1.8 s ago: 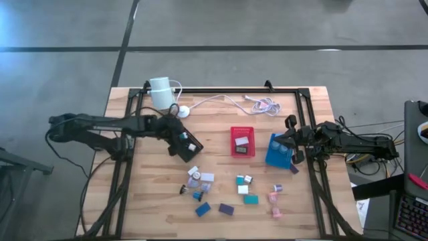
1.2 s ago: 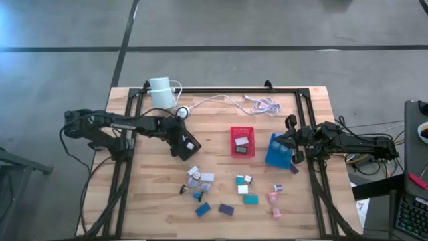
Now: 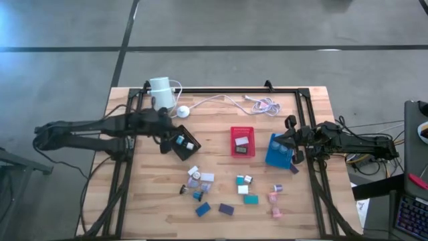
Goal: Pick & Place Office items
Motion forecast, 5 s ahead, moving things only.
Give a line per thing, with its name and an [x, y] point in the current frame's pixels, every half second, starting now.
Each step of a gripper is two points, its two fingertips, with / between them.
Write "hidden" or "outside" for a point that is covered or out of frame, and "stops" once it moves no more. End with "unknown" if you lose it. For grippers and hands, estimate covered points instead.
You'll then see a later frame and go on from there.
robot's left gripper: [182, 130]/[182, 131] [176, 130]/[176, 131] [171, 138]/[171, 138] [171, 141]/[171, 141] [172, 143]/[172, 143] [171, 143]/[171, 143] [171, 136]/[171, 136] stops
robot's right gripper: [273, 139]/[273, 139] [272, 139]/[272, 139] [272, 140]/[272, 140] [272, 139]/[272, 139] [269, 136]/[269, 136] [265, 133]/[265, 133] [256, 144]/[256, 144] [252, 161]/[252, 161] [253, 179]/[253, 179] [249, 184]/[249, 184] [252, 196]/[252, 189]

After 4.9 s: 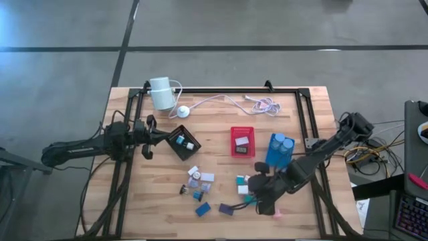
robot's right gripper: [251, 195]/[250, 189] [254, 200]/[253, 190] [255, 200]/[254, 189] [256, 196]/[256, 185] [256, 194]/[256, 183] [266, 197]/[267, 187] [276, 205]/[282, 198] [274, 210]/[280, 204] [274, 213]/[280, 207] [275, 216]/[278, 210] [265, 191]/[267, 184]

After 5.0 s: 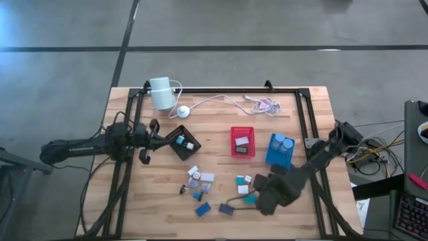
pink hourglass: hidden hidden hidden hidden hidden hidden hidden [190, 151] [182, 148] stops
robot's left gripper: [170, 143]/[170, 143] [174, 149]/[174, 149] [185, 151]/[182, 161] [196, 148]/[193, 168] [202, 148]/[200, 167] [201, 152]/[200, 162] [199, 151]/[198, 161] [182, 145]/[181, 155] [177, 143]/[175, 153] stops
robot's right gripper: [265, 191]/[267, 184] [239, 163]/[240, 156] [219, 167]/[218, 160] [210, 164]/[210, 156] [210, 164]/[210, 156] [210, 164]/[210, 157] [211, 166]/[210, 154] [213, 164]/[213, 149] [239, 166]/[238, 153] [257, 146]/[257, 142] [271, 137]/[271, 136]

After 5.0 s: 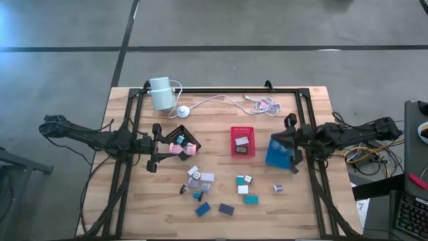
pink hourglass: [183, 149] [186, 145] [201, 148] [212, 142] [223, 137] [232, 133] [232, 133] [232, 134] [232, 134] [242, 130] [262, 131]
robot's left gripper: [177, 144]/[176, 154] [180, 139]/[179, 150] [194, 142]/[194, 153] [200, 140]/[199, 151] [219, 128]/[218, 139] [225, 126]/[224, 137] [224, 127]/[224, 137] [224, 126]/[224, 137] [224, 127]/[223, 138] [217, 127]/[214, 148] [189, 132]/[188, 137]
robot's right gripper: [271, 137]/[271, 136] [271, 143]/[271, 143] [267, 142]/[267, 142] [263, 145]/[265, 137] [250, 141]/[254, 127] [236, 141]/[239, 128] [233, 139]/[236, 127] [234, 140]/[236, 131] [234, 139]/[236, 131] [241, 136]/[244, 127] [266, 139]/[266, 129]

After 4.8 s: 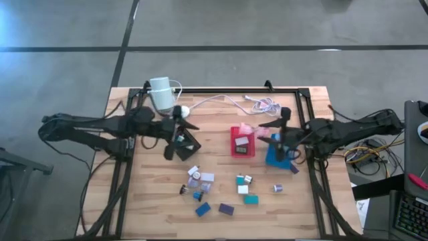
pink hourglass: [254, 131] [274, 132] [275, 136] [275, 140] [275, 136] hidden hidden [275, 153] hidden hidden [275, 152]
robot's left gripper: [199, 128]/[197, 142] [179, 132]/[179, 132] [175, 129]/[175, 129] stops
robot's right gripper: [257, 137]/[259, 127] [277, 139]/[276, 129] [280, 142]/[280, 132] [277, 147]/[276, 138] [279, 139]/[279, 130] [283, 146]/[284, 137] [277, 157]/[275, 149] [278, 157]/[277, 149] [275, 156]/[275, 148] [273, 158]/[273, 147] [268, 151]/[267, 140]

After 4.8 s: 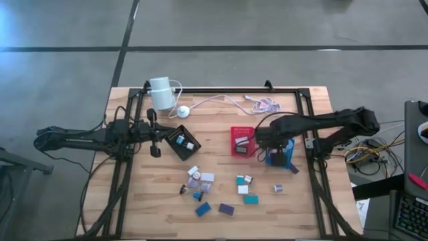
robot's right gripper: [274, 156]/[274, 144] [265, 142]/[264, 135] [273, 143]/[273, 143] [276, 147]/[276, 147] [274, 149]/[274, 149] [272, 146]/[272, 146] [258, 154]/[258, 154] [267, 176]/[267, 175] [262, 195]/[262, 187] [256, 203]/[257, 189] [256, 206]/[256, 193]

